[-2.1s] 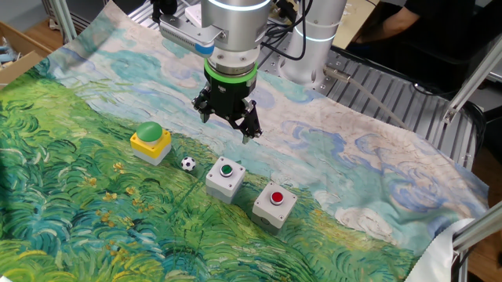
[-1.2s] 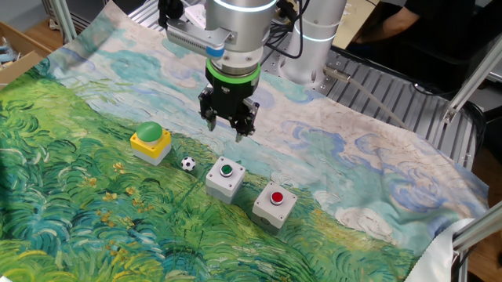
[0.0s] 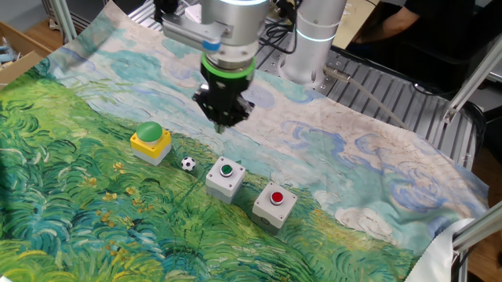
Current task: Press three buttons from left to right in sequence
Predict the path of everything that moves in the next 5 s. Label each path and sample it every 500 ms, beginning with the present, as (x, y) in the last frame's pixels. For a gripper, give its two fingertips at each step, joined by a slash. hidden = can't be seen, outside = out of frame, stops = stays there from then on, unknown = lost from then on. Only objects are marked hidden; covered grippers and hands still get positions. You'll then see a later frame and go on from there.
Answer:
gripper: (219, 128)/(219, 128) (195, 122)/(195, 122) (180, 119)/(180, 119) stops

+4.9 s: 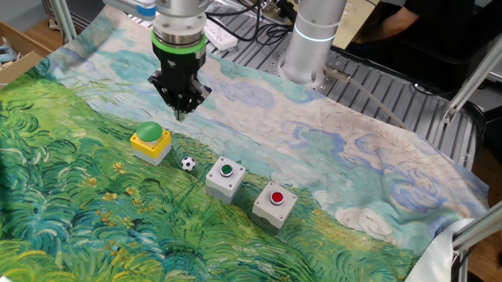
gripper: (181, 118)/(181, 118) (181, 118)/(181, 118) (180, 118)/(180, 118) (165, 109)/(165, 109) (149, 102)/(149, 102) (141, 104)/(141, 104) (144, 109)/(144, 109) (150, 119)/(150, 119) (151, 125)/(151, 125) (149, 131)/(149, 131) (147, 120)/(147, 120)

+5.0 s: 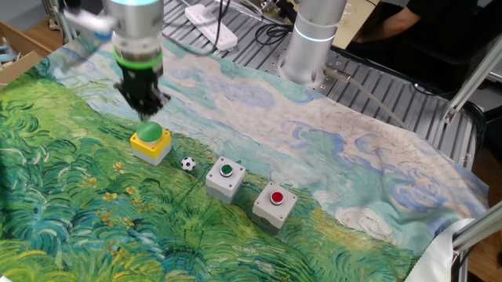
gripper: (147, 116)/(147, 116) (150, 111)/(150, 111) (162, 112)/(162, 112) (187, 120)/(187, 120) (193, 123)/(193, 123) stops

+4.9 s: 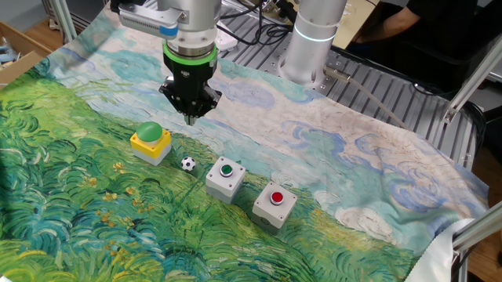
gripper: (192, 122)/(192, 122) (199, 122)/(199, 122) (216, 125)/(216, 125) (235, 128)/(235, 128) (239, 137)/(239, 137) (230, 144)/(230, 144) (233, 156)/(233, 156) (233, 159)/(233, 159) (228, 162)/(228, 162) (229, 169)/(229, 169) (230, 168)/(230, 168)

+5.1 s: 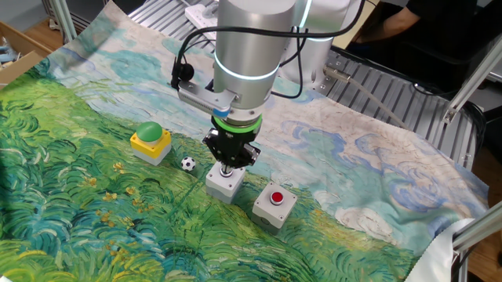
gripper: (230, 169)/(230, 169) (229, 169)/(229, 169) (229, 169)/(229, 169) (229, 148)/(229, 148) (237, 149)/(237, 149) (252, 149)/(252, 149) (264, 156)/(264, 156) (266, 160)/(266, 160) stops

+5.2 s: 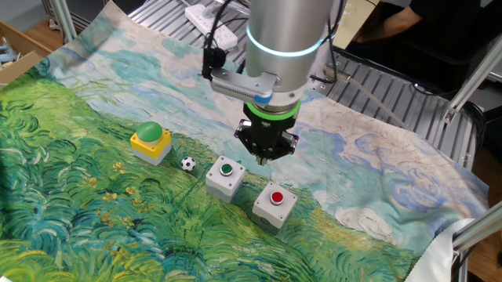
gripper: (265, 160)/(265, 160) (265, 160)/(265, 160) (265, 160)/(265, 160) (269, 162)/(269, 162) (279, 167)/(279, 167) (295, 175)/(295, 175) (297, 176)/(297, 176) (292, 178)/(292, 178) (289, 184)/(289, 184) (286, 187)/(286, 187) (284, 191)/(284, 191)

